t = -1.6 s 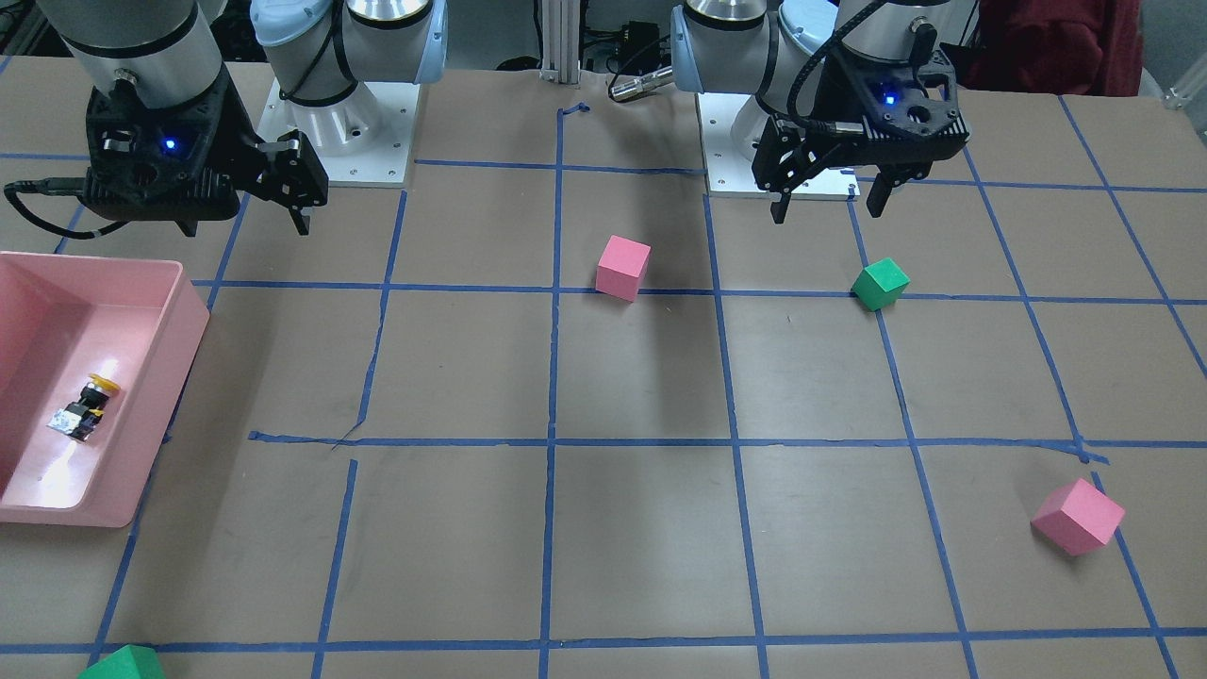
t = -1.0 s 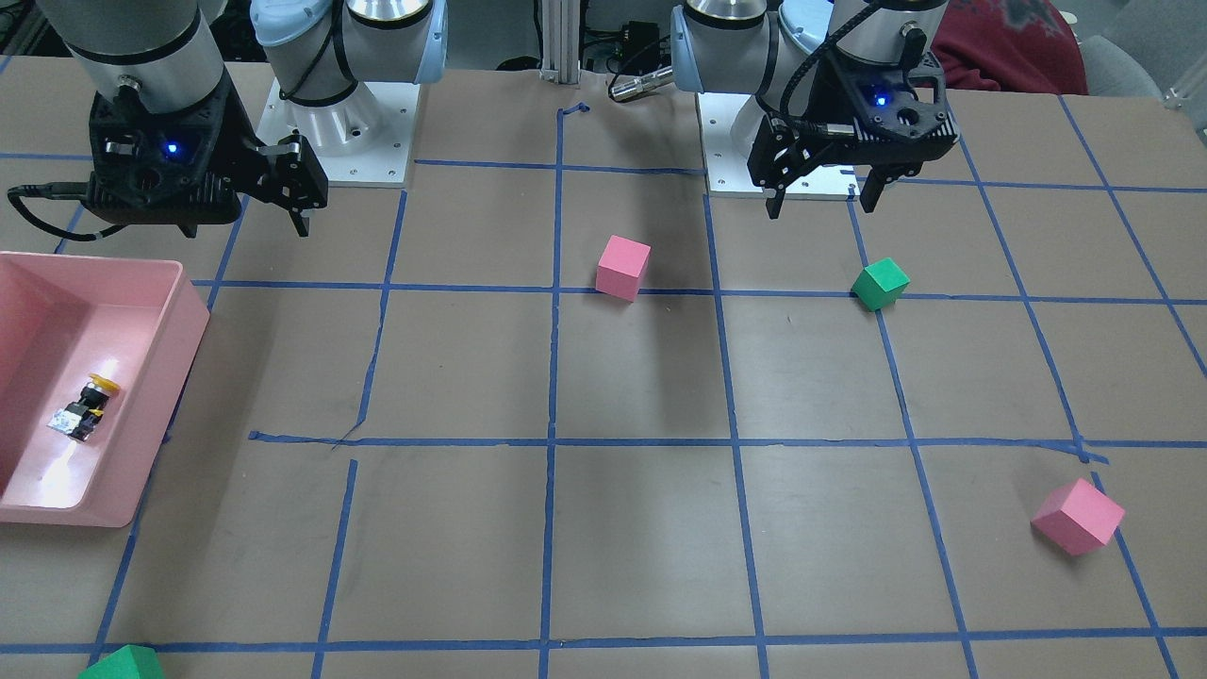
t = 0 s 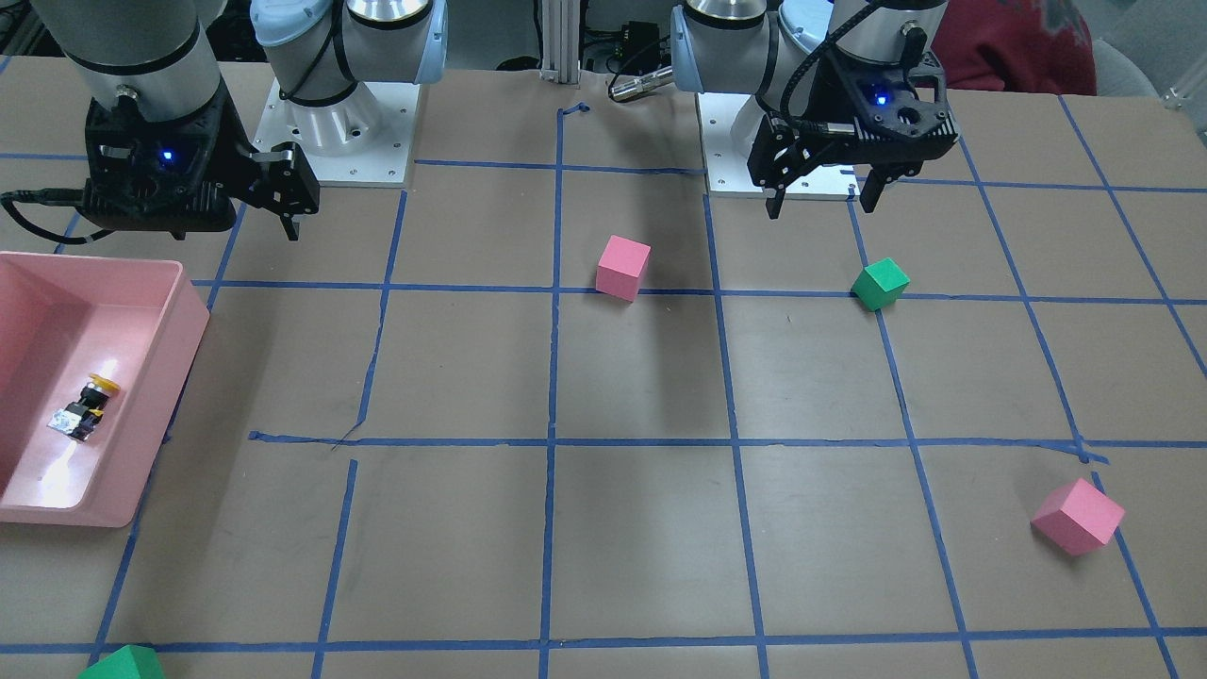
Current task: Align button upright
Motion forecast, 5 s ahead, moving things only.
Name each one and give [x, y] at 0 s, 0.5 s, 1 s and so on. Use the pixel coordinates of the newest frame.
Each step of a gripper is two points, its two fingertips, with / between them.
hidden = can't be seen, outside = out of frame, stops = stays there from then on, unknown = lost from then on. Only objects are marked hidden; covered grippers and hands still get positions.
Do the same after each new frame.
robot's right gripper: [291, 232]/[188, 231] [291, 235]/[188, 233] [274, 239]/[169, 235] [193, 253]/[84, 246] [72, 268]/outside [38, 318]/outside [54, 368]/outside [61, 380]/outside [57, 389]/outside [79, 390]/[7, 379] [108, 388]/[41, 376]

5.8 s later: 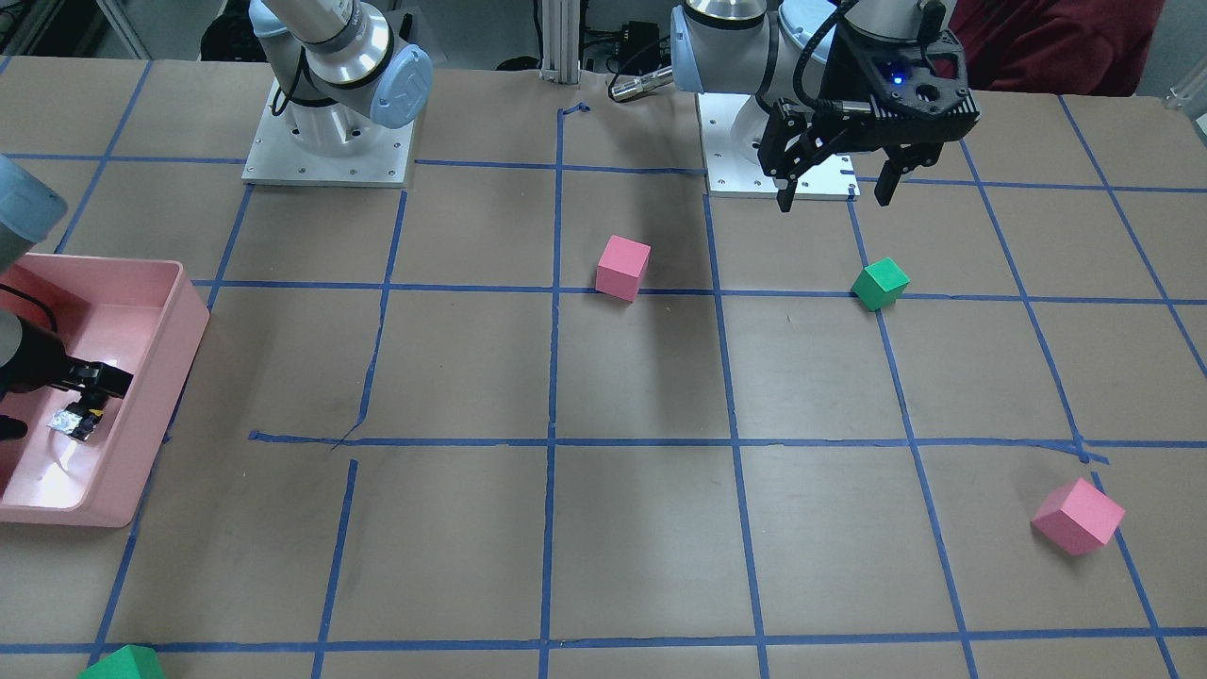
yellow-capped push button: [83, 407] [63, 404] [43, 400] [23, 396] [110, 414] [199, 433] [288, 452] [378, 464] [468, 477] [542, 486] [554, 483]
robot's right gripper: [135, 395]/[71, 384] [127, 396]/[80, 387] [92, 393]/[69, 388] [60, 373]/[35, 367] [22, 351]/outside [127, 383]/[96, 380] [308, 419]/[278, 417] [446, 445]/[418, 448] [517, 453]/[491, 457] [552, 457]/[527, 462] [573, 457]/[549, 462]

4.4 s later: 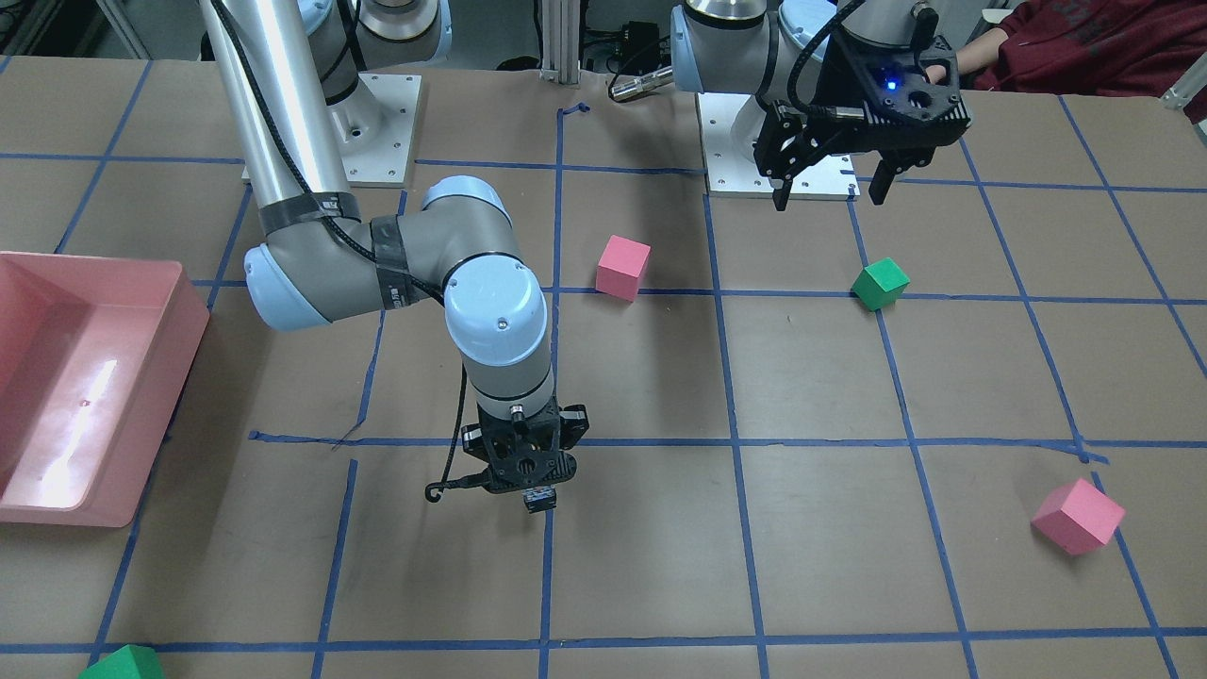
yellow-capped push button: [539, 487] [552, 484] [564, 481] stops
robot's left gripper: [872, 197]/[784, 203] [872, 197]/[784, 203] [872, 197]/[784, 203] [868, 198]/[781, 205] [865, 199]/[779, 205] [861, 200]/[775, 206] [850, 230]/[766, 236] [835, 263]/[752, 267] [801, 305]/[724, 309] [750, 351]/[678, 357] [686, 378]/[621, 393]
robot's right gripper: [545, 456]/[520, 461] [570, 457]/[546, 462] [578, 458]/[554, 462] [578, 458]/[554, 462] [586, 457]/[546, 463] [580, 452]/[525, 460] [550, 451]/[475, 460] [432, 435]/[348, 441] [386, 366]/[296, 367] [387, 337]/[298, 338] [388, 323]/[299, 325]

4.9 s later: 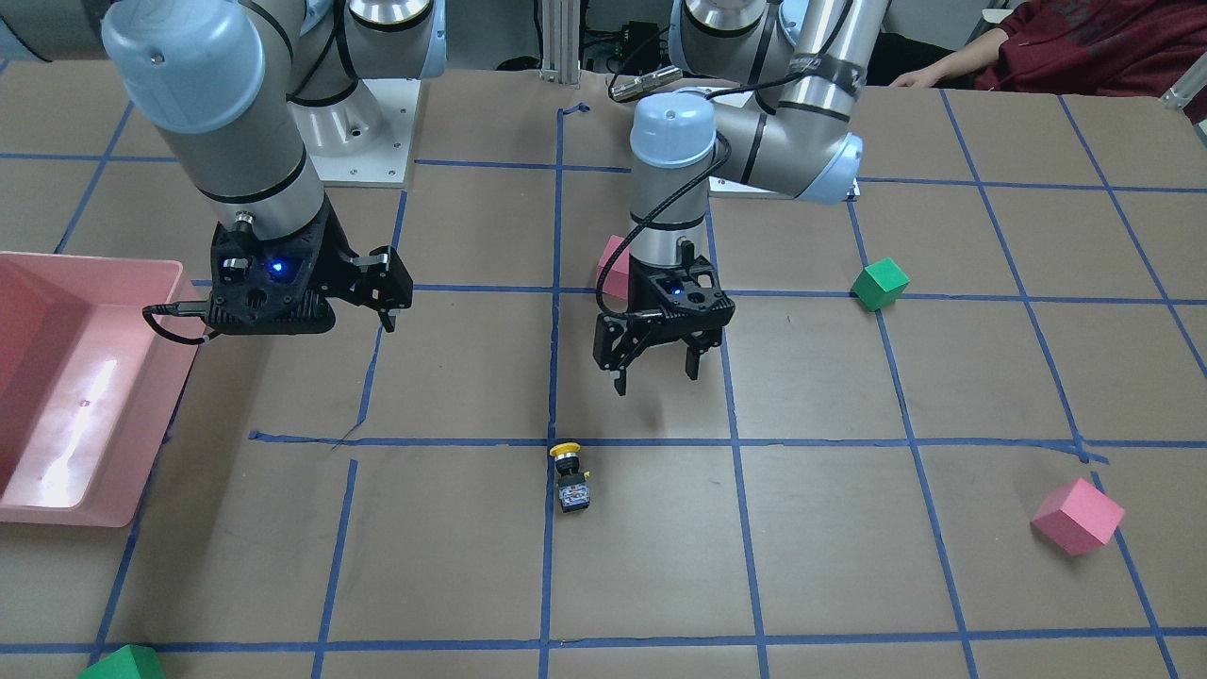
robot's left gripper: [692, 375]/[626, 389] [650, 409]/[586, 427] [611, 444]/[546, 466] [608, 460]/[540, 478] [609, 463]/[544, 480] [604, 468]/[550, 482] [599, 472]/[555, 484] [587, 477]/[567, 483] [575, 478]/[575, 478] [581, 478]/[572, 480] [599, 470]/[553, 480]
robot's right gripper: [388, 323]/[299, 325] [387, 319]/[298, 321] [383, 292]/[291, 295] [381, 276]/[289, 279] [384, 280]/[292, 282] [377, 281]/[283, 283] [351, 273]/[254, 270] [343, 267]/[245, 261] [324, 254]/[222, 241] [340, 235]/[240, 227] [361, 230]/[263, 229]

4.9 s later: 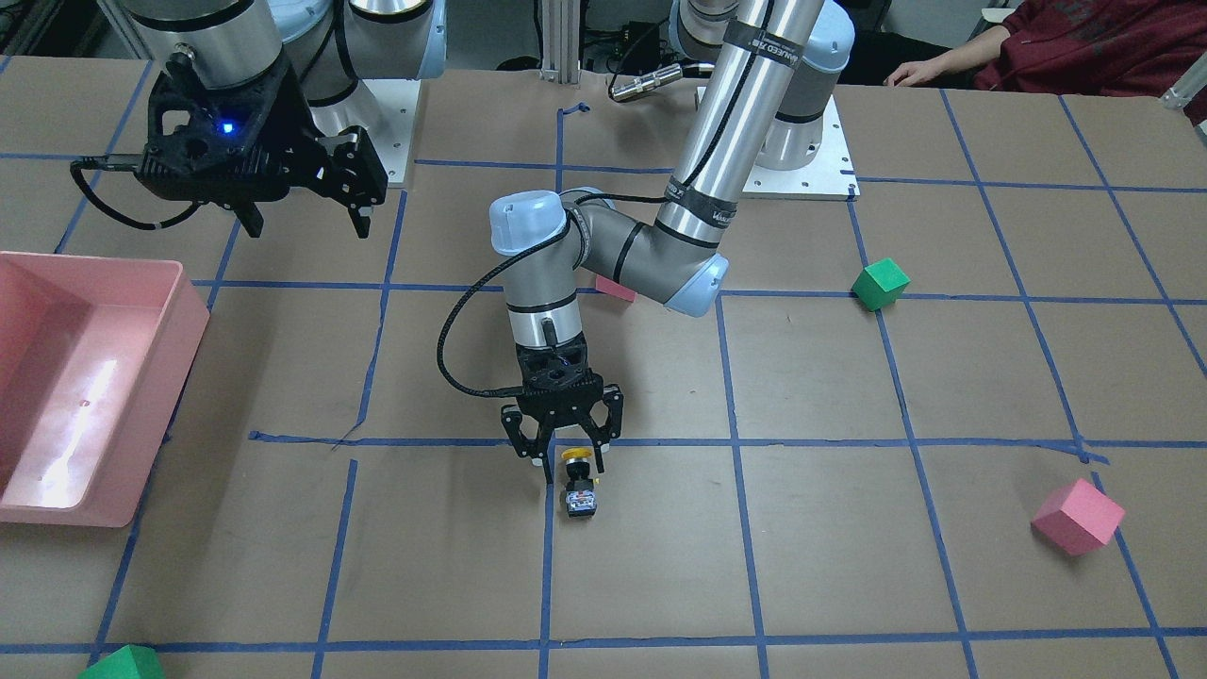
yellow-capped push button: [579, 483] [579, 483] [578, 482] [577, 482] [576, 481] [577, 471] [581, 455] [567, 439] [552, 423] [546, 426] [543, 426]
robot's left gripper: [599, 471]/[554, 481] [602, 469]/[555, 479] [605, 463]/[563, 473] [603, 464]/[563, 472] [598, 466]/[569, 472] [590, 469]/[559, 475] [598, 442]/[568, 448] [581, 403]/[553, 413] [570, 399]/[544, 411] [568, 401]/[533, 419] [600, 395]/[539, 427]

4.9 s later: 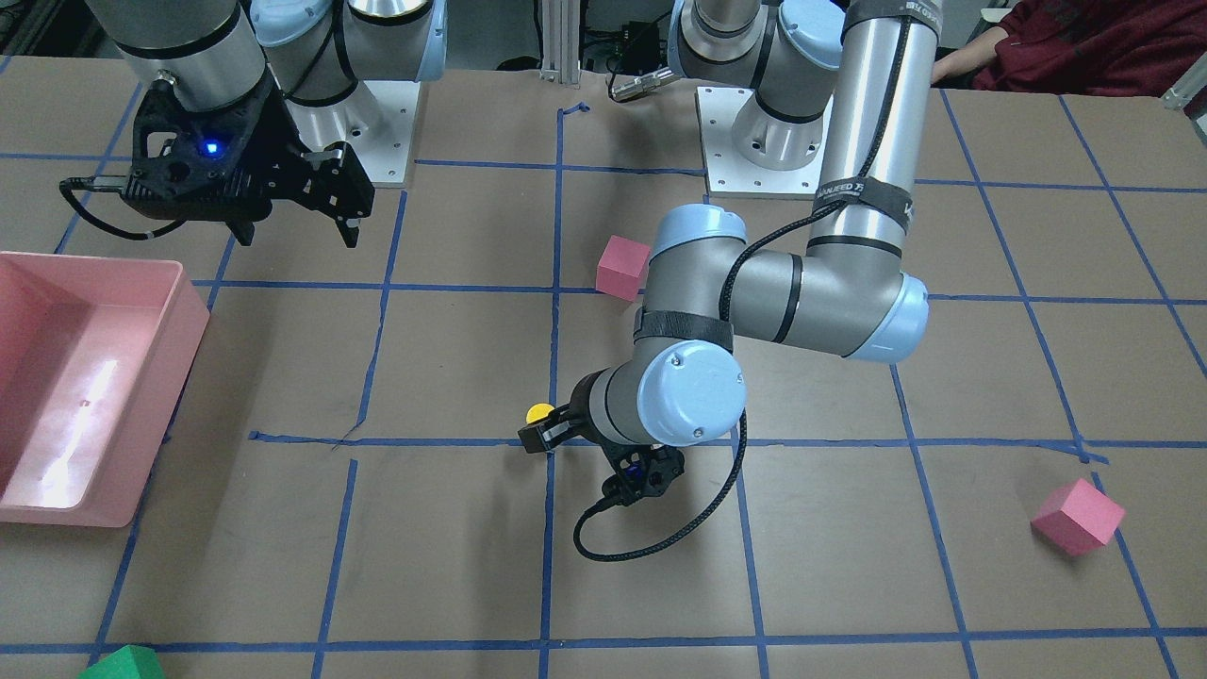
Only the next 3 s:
robot's left gripper: [597, 396]/[536, 428] [657, 349]/[586, 373] [764, 257]/[677, 253] [802, 200]/[712, 195] [848, 202]/[753, 202] stops

